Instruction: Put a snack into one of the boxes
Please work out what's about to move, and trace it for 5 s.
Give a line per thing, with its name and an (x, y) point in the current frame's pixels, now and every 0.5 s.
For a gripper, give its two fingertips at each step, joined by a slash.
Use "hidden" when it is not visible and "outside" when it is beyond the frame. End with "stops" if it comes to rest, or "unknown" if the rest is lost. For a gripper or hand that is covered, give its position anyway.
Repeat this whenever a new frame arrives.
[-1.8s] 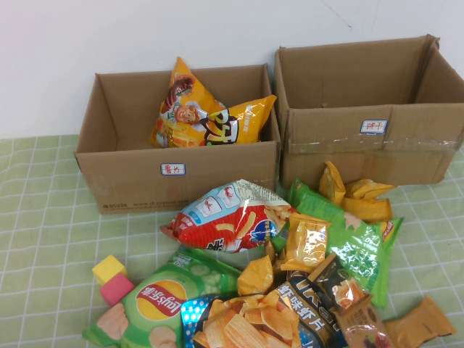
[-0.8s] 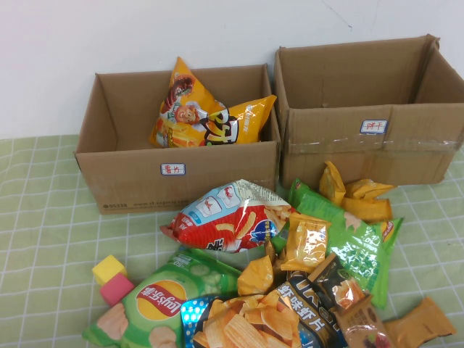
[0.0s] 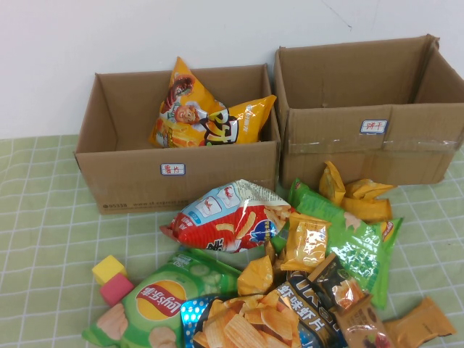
brown biscuit packet: (365, 331) (365, 331) (365, 331) (365, 331) (366, 331) (367, 331) (359, 283) (343, 142) (328, 52) (305, 91) hidden
small black snack packet: (338, 285) (338, 285) (338, 285) (338, 285) (339, 285) (341, 286) (337, 253) (325, 202) (317, 202) stops
right gripper: outside outside outside (454, 338)/(445, 302) (414, 338)/(418, 308) (374, 339)/(390, 313) (340, 287)/(360, 265) (321, 140)/(338, 124) (314, 38)/(334, 26) (314, 43)/(331, 25) (307, 55)/(305, 29)

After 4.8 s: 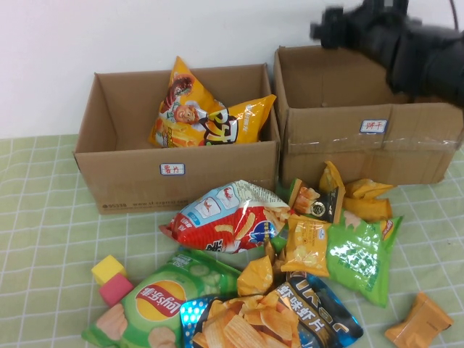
small orange snack packet: (419, 324) (419, 324) (419, 324) (418, 320) (416, 316) (415, 313) hidden hidden hidden hidden hidden
right gripper: (314, 34)/(330, 15) (297, 87)/(267, 51) (428, 328)/(450, 289) (415, 322)/(438, 297) (403, 317)/(427, 305) (383, 278)/(405, 271) (354, 189)/(366, 173) (325, 101)/(327, 74) (327, 57)/(337, 42) (346, 45)/(371, 52) outside

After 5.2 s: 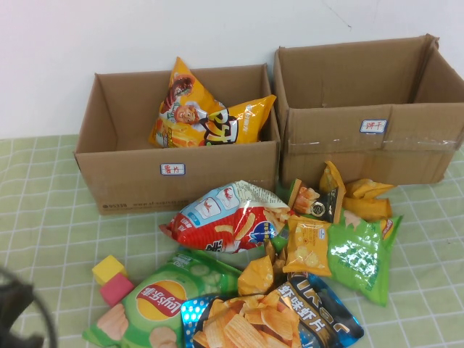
red shrimp cracker bag: (228, 217) (228, 217) (228, 219) (240, 191) (254, 155) (231, 77) (167, 54) (138, 99) (145, 120) (148, 123) (149, 123)
left gripper: (30, 291)/(42, 341) (128, 175)/(122, 207) (215, 195)/(209, 241) (243, 174)/(241, 216) (257, 142)/(260, 175) (230, 71)/(239, 97) (167, 34)/(169, 58) (122, 46)/(135, 60) (116, 74)/(156, 75) (145, 125)/(181, 123) outside

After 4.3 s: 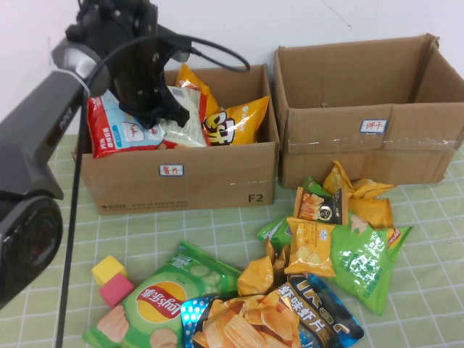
left gripper: (145, 125)/(181, 123) outside outside outside (59, 100)/(88, 199) (49, 151)/(78, 243) (31, 235)/(61, 315) outside outside outside outside

